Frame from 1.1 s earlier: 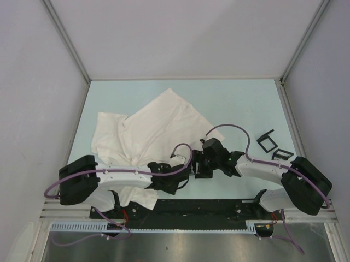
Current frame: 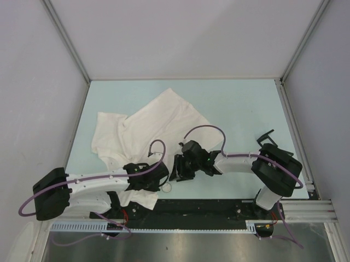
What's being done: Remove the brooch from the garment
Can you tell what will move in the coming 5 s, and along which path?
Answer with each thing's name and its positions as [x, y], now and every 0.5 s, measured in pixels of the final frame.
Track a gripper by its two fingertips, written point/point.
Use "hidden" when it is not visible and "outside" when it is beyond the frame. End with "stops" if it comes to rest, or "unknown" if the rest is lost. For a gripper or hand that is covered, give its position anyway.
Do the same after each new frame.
robot's left gripper: [156, 185]/[157, 186] [160, 185]/[161, 185] [162, 185]/[162, 185] [162, 185]/[162, 185] [162, 186]/[162, 186] [162, 186]/[162, 186] [160, 187]/[160, 187] [160, 187]/[160, 187] [157, 187]/[159, 187] [161, 159]/[173, 161] [165, 149]/[177, 155]
robot's right gripper: [170, 179]/[176, 180] [169, 182]/[174, 182] [169, 183]/[174, 183] [167, 183]/[172, 183] [167, 183]/[172, 183] [168, 183]/[174, 183] [168, 183]/[174, 183] [164, 185]/[169, 185] [166, 186]/[166, 186] [203, 163]/[203, 163] [254, 145]/[254, 145]

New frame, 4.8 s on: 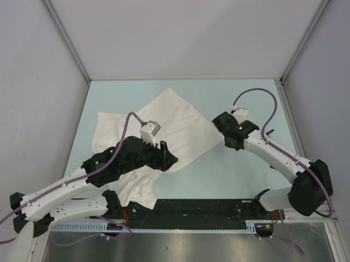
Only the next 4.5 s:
robot's left gripper: [165, 153]/[177, 157] [165, 149]/[176, 155] [166, 151]/[176, 157] [168, 151]/[177, 157] [168, 151]/[177, 156] [168, 151]/[177, 157] [168, 152]/[177, 158] [169, 152]/[177, 158] [166, 152]/[175, 158] [147, 133]/[158, 139]
robot's right gripper: [236, 143]/[236, 143] [265, 145]/[265, 145] [279, 143]/[279, 143] [277, 144]/[277, 144] [277, 146]/[277, 146] [276, 145]/[276, 146] [272, 143]/[274, 144] [269, 139]/[275, 143] [262, 133]/[272, 137] [206, 129]/[226, 127]

